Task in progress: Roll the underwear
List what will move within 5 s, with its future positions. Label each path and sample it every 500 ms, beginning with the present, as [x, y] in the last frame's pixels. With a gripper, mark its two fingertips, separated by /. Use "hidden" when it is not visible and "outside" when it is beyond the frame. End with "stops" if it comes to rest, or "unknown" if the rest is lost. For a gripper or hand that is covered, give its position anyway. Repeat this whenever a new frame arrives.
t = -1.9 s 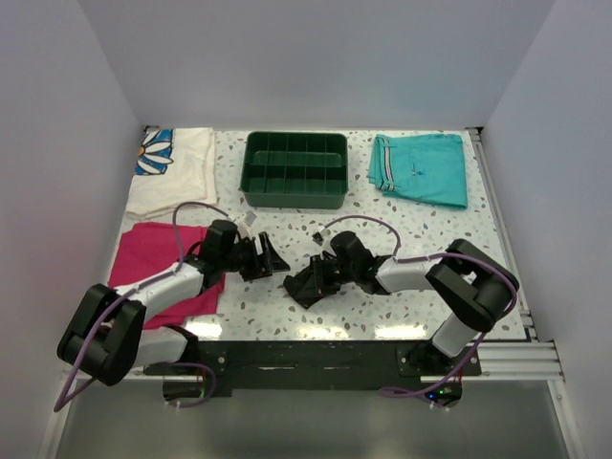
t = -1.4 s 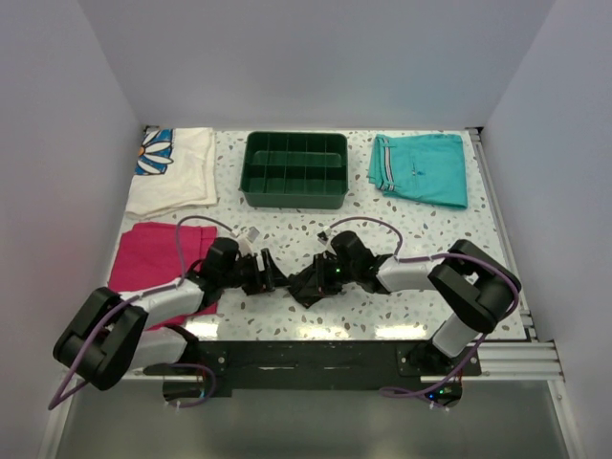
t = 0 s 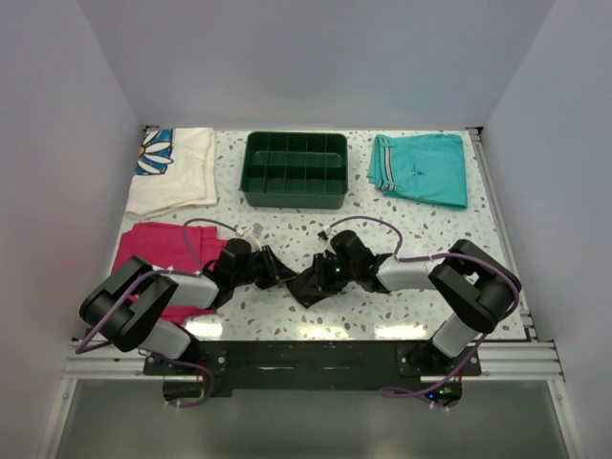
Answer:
black underwear: [310, 287] [315, 285] [319, 284] [321, 286] [323, 291] [326, 299] [327, 305] [325, 299] [323, 292] stops
robot's left gripper: [293, 276]/[296, 274] [295, 274]/[295, 274] [297, 274]/[297, 274] [298, 276]/[298, 276] [298, 277]/[298, 277] [304, 278]/[304, 278] [313, 287]/[313, 287] [315, 293]/[316, 293] [313, 283]/[314, 284] stops
robot's right gripper: [302, 294]/[305, 294] [305, 290]/[321, 283] [309, 286]/[324, 276] [326, 292]/[326, 292] [330, 301]/[330, 301] [339, 295]/[339, 295] [339, 296]/[339, 296] [332, 285]/[332, 285] [324, 274]/[325, 274] [319, 259]/[333, 252] [314, 293]/[324, 282]

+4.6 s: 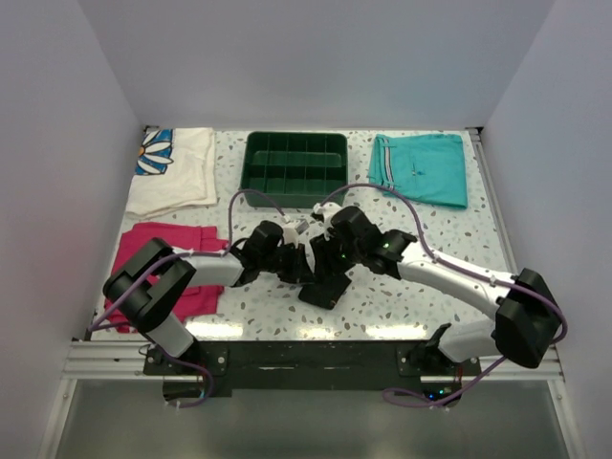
black underwear: [325, 289] [323, 290] [324, 292] [323, 294] [320, 295] [310, 293] [291, 297] [295, 289] [297, 286] stops
robot's left gripper: [316, 280]/[317, 280] [316, 280]/[317, 280] [317, 280]/[318, 280] [317, 281]/[318, 281] [316, 280]/[317, 280] [293, 261]/[298, 260] [267, 253]/[276, 252] [258, 262]/[268, 260] [267, 267]/[277, 266] [269, 278]/[280, 278] [273, 288]/[284, 287]
robot's right gripper: [316, 270]/[329, 261] [313, 303]/[321, 291] [314, 303]/[324, 288] [319, 310]/[330, 295] [317, 308]/[328, 295] [310, 300]/[315, 296] [285, 310]/[289, 305] [287, 303]/[291, 301] [290, 297]/[294, 296] stops

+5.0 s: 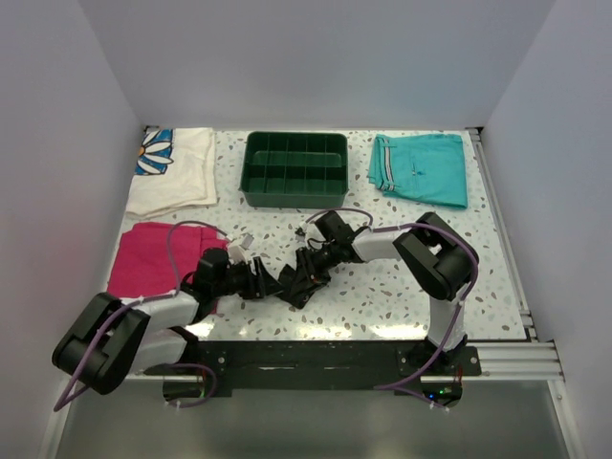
robot's left gripper: [274, 288]/[284, 287] [278, 285]/[281, 285] [283, 279]/[283, 279] [285, 274]/[285, 274] [285, 276]/[285, 276] [286, 275]/[286, 275] [287, 273]/[287, 273] [277, 267]/[285, 266] [263, 256]/[273, 254] [269, 270]/[279, 268] [264, 278]/[280, 273]
robot's right gripper: [292, 295]/[296, 296] [294, 295]/[298, 296] [298, 289]/[307, 286] [295, 292]/[308, 279] [288, 292]/[300, 277] [291, 291]/[303, 276] [295, 292]/[306, 280] [295, 290]/[303, 282] [289, 297]/[296, 292] stops

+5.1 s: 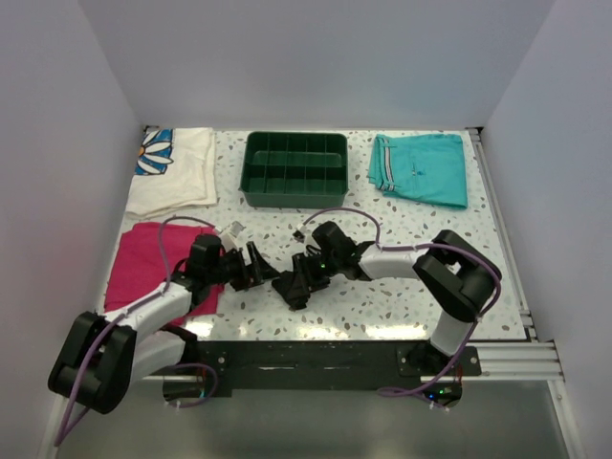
robot's left gripper: [264, 280]/[280, 274] [270, 283]/[287, 276] [274, 279]/[290, 271] [266, 281]/[284, 274] [271, 282]/[284, 276] [278, 278]/[280, 277] [282, 277]/[283, 277] stops
robot's right gripper: [290, 297]/[297, 295] [289, 299]/[296, 296] [288, 299]/[295, 295] [286, 299]/[294, 296] [286, 299]/[293, 296] [286, 299]/[293, 296] [288, 298]/[300, 293] [294, 300]/[308, 289] [293, 291]/[308, 274] [282, 300]/[294, 280] [289, 305]/[301, 285]

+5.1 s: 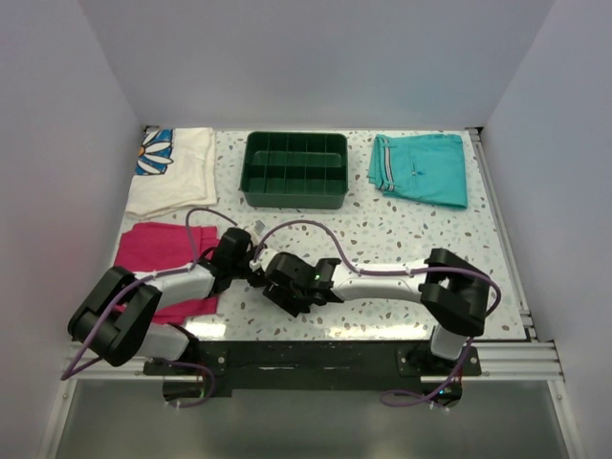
black underwear: [288, 296] [290, 297] [297, 296] [301, 296] [320, 277] [324, 250] [342, 219] [345, 190] [338, 184] stops
robot's left gripper: [286, 279]/[287, 278] [287, 278]/[288, 278] [276, 276]/[289, 272] [263, 269]/[278, 263] [266, 269]/[281, 263] [270, 268]/[284, 262] [271, 266]/[292, 260] stops
robot's right gripper: [289, 305]/[301, 286] [292, 306]/[306, 289] [294, 304]/[304, 294] [296, 300]/[306, 292] [317, 281]/[326, 276] [321, 256]/[331, 253] [339, 214]/[350, 212] [343, 188]/[354, 187] [339, 185]/[349, 182] [335, 181]/[344, 179] [334, 190]/[343, 187]

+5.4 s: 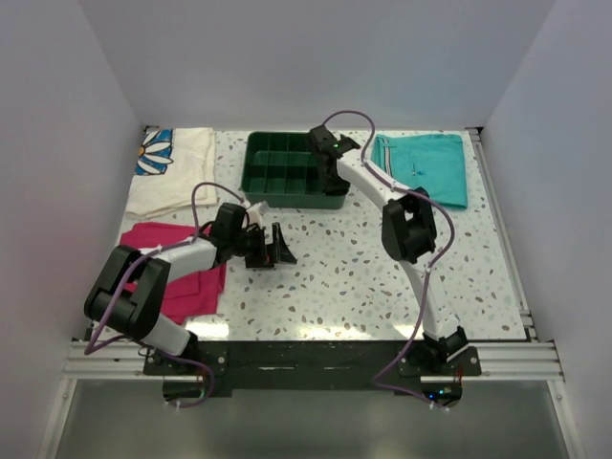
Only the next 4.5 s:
robot's right gripper: [334, 191]/[342, 189] [337, 192]/[345, 191] [338, 192]/[348, 191] [336, 187]/[352, 185] [334, 182]/[354, 181] [345, 180]/[346, 180] [341, 174]/[344, 174] [340, 177]/[345, 177] [337, 167]/[344, 167] [339, 175]/[346, 175]

